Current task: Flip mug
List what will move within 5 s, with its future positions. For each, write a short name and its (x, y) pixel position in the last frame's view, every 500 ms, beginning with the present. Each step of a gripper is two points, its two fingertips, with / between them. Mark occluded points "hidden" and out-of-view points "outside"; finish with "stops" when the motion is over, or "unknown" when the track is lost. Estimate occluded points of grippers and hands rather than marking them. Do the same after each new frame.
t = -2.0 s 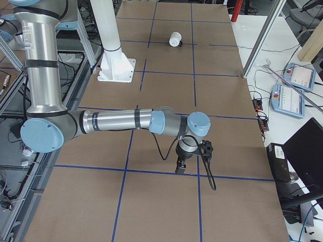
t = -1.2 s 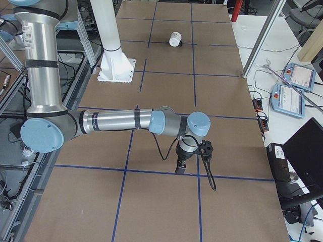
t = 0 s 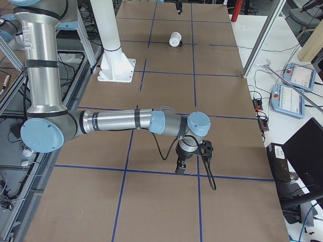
white mug with black handle: (176, 39) (176, 39) (176, 39) (175, 39) (174, 40) (173, 40) (178, 39) (180, 43) (182, 47) (181, 57) (178, 64)
robot's left gripper: (179, 15)/(177, 17) (173, 24)/(171, 23) (176, 31)/(175, 29) (177, 36)/(176, 33) (174, 40)/(173, 37) (169, 42)/(169, 41) (176, 40)/(176, 40) (178, 43)/(178, 42) (182, 51)/(182, 51) (178, 67)/(179, 67) (175, 73)/(176, 73)

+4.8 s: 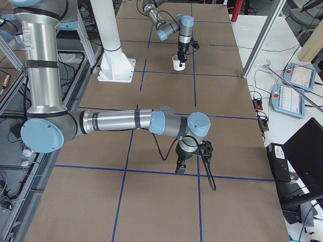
robot's left gripper: (176, 71)/(176, 72) (175, 71)/(176, 73) (180, 50)/(183, 55) (190, 23)/(188, 28) outside/(185, 4) outside/(179, 0) stops

